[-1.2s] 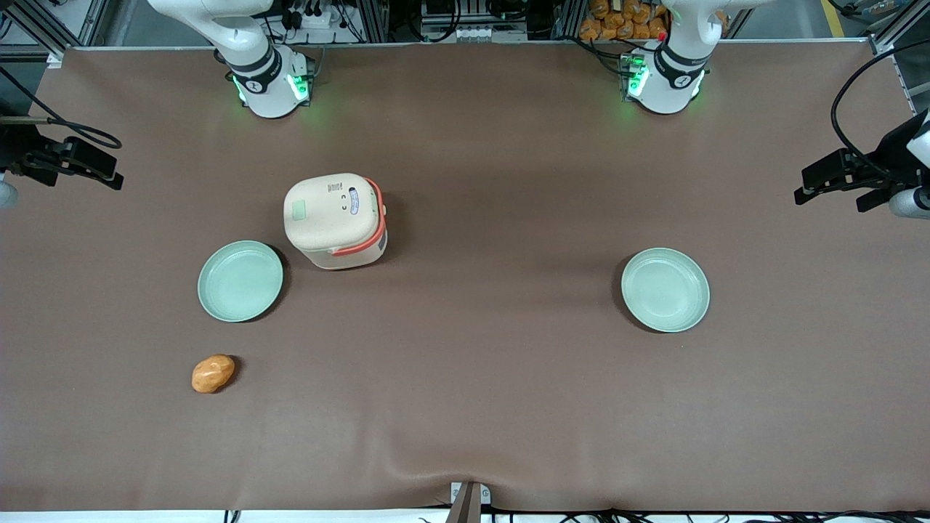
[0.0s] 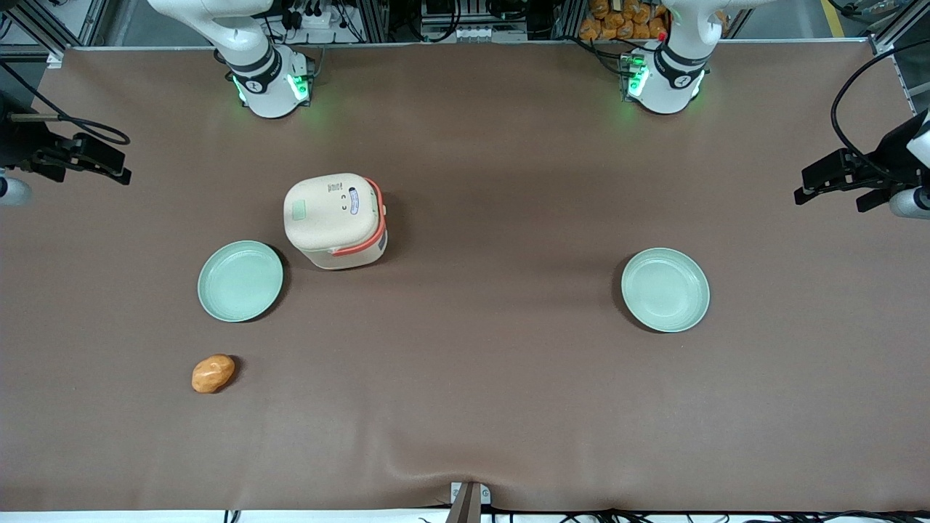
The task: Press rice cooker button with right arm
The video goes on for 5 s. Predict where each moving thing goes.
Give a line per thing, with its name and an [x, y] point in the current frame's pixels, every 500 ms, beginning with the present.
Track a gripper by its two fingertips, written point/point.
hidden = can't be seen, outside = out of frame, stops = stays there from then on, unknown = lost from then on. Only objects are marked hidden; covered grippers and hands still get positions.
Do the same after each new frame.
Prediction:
gripper: [70, 176]/[130, 178] [103, 172]/[159, 169] [184, 178]/[229, 171] [256, 194]/[260, 193] [282, 200]/[282, 200] [290, 201]/[291, 201] [297, 205]/[297, 205] stops

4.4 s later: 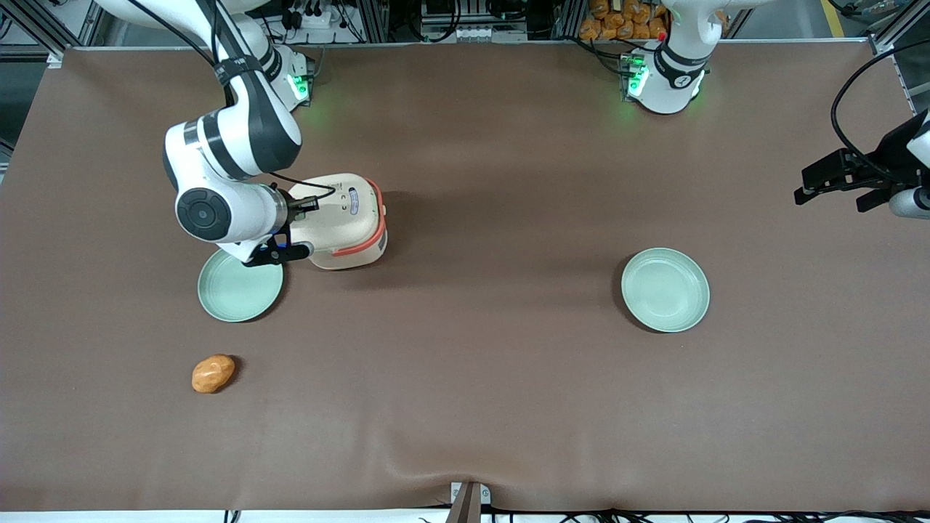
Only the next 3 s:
gripper: [302, 207]/[302, 207] [301, 208]/[302, 207] [287, 203]/[298, 201] [261, 194]/[291, 186] [193, 189]/[249, 177] [86, 185]/[148, 182] [50, 178]/[113, 178]

